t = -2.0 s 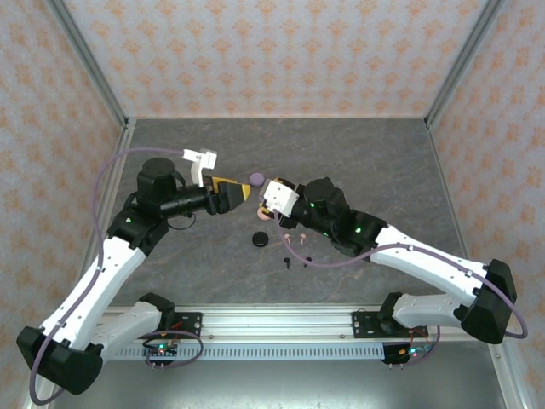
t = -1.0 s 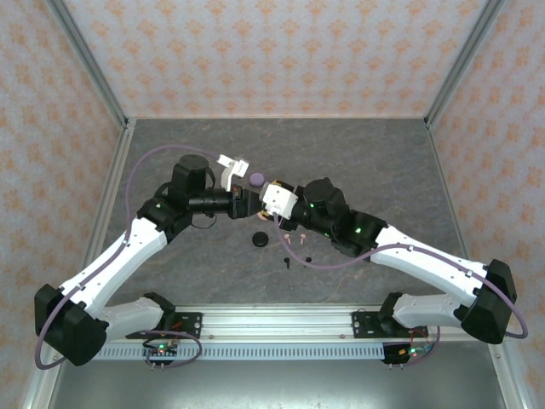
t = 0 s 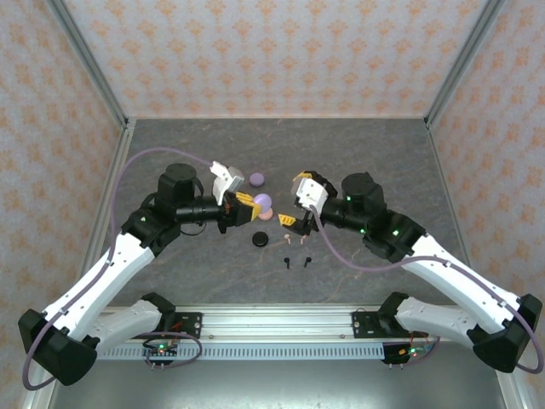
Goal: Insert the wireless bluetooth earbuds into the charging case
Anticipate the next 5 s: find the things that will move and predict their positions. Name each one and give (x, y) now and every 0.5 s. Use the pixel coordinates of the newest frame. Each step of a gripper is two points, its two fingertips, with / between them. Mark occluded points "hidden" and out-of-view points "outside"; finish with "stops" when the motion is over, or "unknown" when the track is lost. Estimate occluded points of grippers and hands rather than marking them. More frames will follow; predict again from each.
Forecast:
robot's left gripper: (258, 204)/(260, 207) (259, 209)/(260, 213) (260, 210)/(261, 214) (260, 211)/(261, 215) (259, 207)/(263, 219) (261, 210)/(263, 216) (261, 210)/(263, 215) (262, 209)/(263, 214) (261, 210)/(263, 215) (262, 212)/(263, 217) (255, 216)/(256, 221)
robot's right gripper: (281, 214)/(294, 183) (279, 220)/(285, 194) (270, 217)/(272, 197) (269, 213)/(269, 205) (269, 212)/(270, 206) (270, 212)/(270, 204) (269, 212)/(272, 192) (268, 210)/(273, 187) (266, 198)/(273, 175) (278, 186)/(290, 164) (292, 191)/(306, 186)

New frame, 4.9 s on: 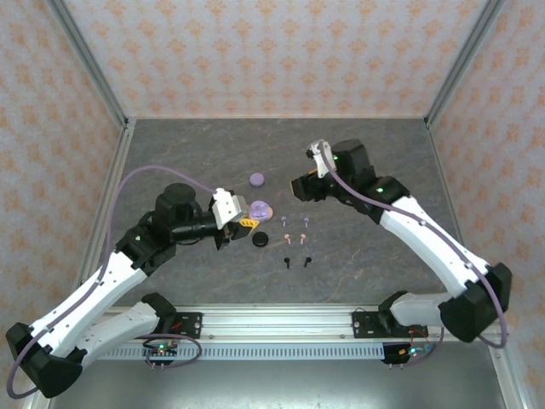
purple charging case: (260, 210) (256, 211) (254, 210) (254, 210) (254, 210) (254, 209) (261, 200) (270, 200) (272, 202) stops
robot's left gripper: (256, 215)/(258, 220) (253, 216)/(255, 221) (251, 216)/(253, 221) (251, 216)/(253, 221) (251, 216)/(253, 221) (252, 214)/(254, 218) (259, 205)/(262, 210) (268, 205)/(271, 209) (273, 207)/(275, 211) stops
robot's right gripper: (294, 183)/(310, 175) (283, 213)/(297, 212) (280, 215)/(291, 214) (279, 220)/(288, 218) (281, 220)/(287, 219) (281, 213)/(287, 212) (291, 189)/(296, 187) (287, 189)/(290, 186) (273, 194)/(276, 190) stops

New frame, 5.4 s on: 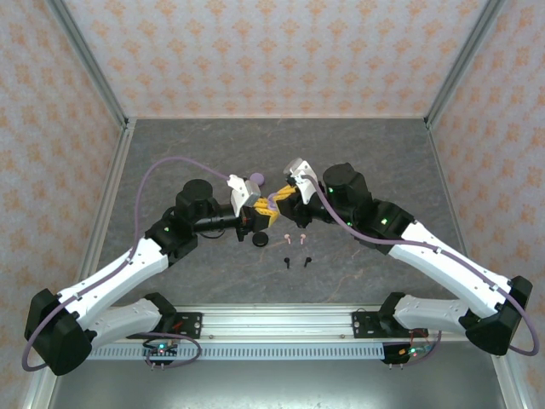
robot's right gripper: (276, 198)/(279, 195) (272, 200)/(277, 195) (270, 191)/(284, 176) (280, 189)/(294, 181) (274, 200)/(286, 194) (277, 200)/(289, 194) (273, 204)/(284, 198) (269, 204)/(281, 198) (267, 204)/(278, 197) (264, 203)/(276, 196) (266, 201)/(280, 193)

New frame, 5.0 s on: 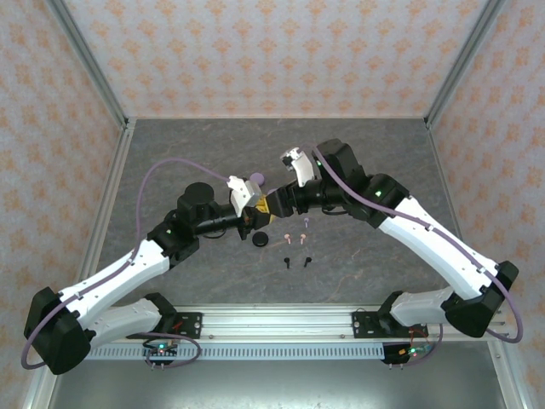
robot's right gripper: (266, 202)/(280, 193) (302, 180)/(320, 176) (309, 210)/(322, 211) (302, 221)/(312, 221) (303, 221)/(312, 221) (306, 221)/(311, 221) (308, 200)/(314, 200) (307, 194)/(312, 194) (288, 192)/(294, 191) (284, 193)/(289, 192) (282, 194)/(287, 193)

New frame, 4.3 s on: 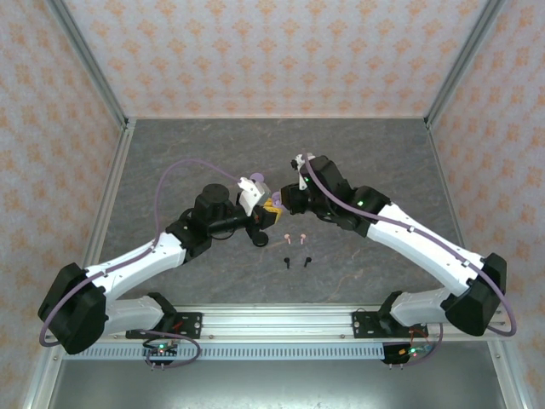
purple charging case: (280, 201) (280, 201) (279, 201) (278, 199) (278, 198) (277, 202) (278, 203) (278, 205) (285, 191) (290, 180) hidden
robot's left gripper: (278, 206)/(281, 210) (278, 206)/(281, 209) (278, 206)/(281, 209) (278, 202)/(280, 206) (276, 202)/(278, 206) (277, 204)/(279, 208) (278, 205)/(279, 209) (278, 207)/(280, 211) (284, 194)/(286, 196) (288, 183)/(292, 184) (285, 190)/(292, 191)
robot's right gripper: (285, 193)/(290, 191) (283, 194)/(288, 193) (280, 196)/(286, 194) (277, 191)/(290, 188) (280, 188)/(297, 182) (269, 197)/(279, 193) (272, 197)/(281, 193) (283, 196)/(294, 189) (325, 184)/(349, 176) (328, 186)/(359, 181) (327, 188)/(357, 186)

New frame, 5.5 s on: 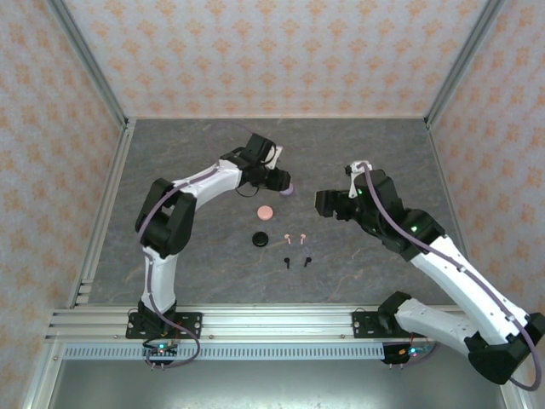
black charging case: (260, 239) (260, 239) (260, 239) hidden hidden hidden hidden hidden hidden hidden (267, 185)
robot's left gripper: (275, 181)/(286, 183) (237, 173)/(252, 174) (198, 186)/(215, 182) (194, 187)/(211, 181) (193, 187)/(211, 181) (196, 188)/(213, 185) (228, 185)/(239, 190) (254, 188)/(262, 193) (259, 187)/(266, 191) (265, 188)/(268, 190) (266, 190)/(268, 191)
robot's right gripper: (321, 195)/(349, 193) (301, 211)/(323, 205) (261, 236)/(275, 221) (257, 248)/(266, 230) (261, 247)/(267, 235) (265, 229)/(271, 218) (271, 191)/(278, 178) (270, 191)/(276, 177) (269, 192)/(275, 178) (267, 192)/(273, 178) (268, 199)/(279, 174)

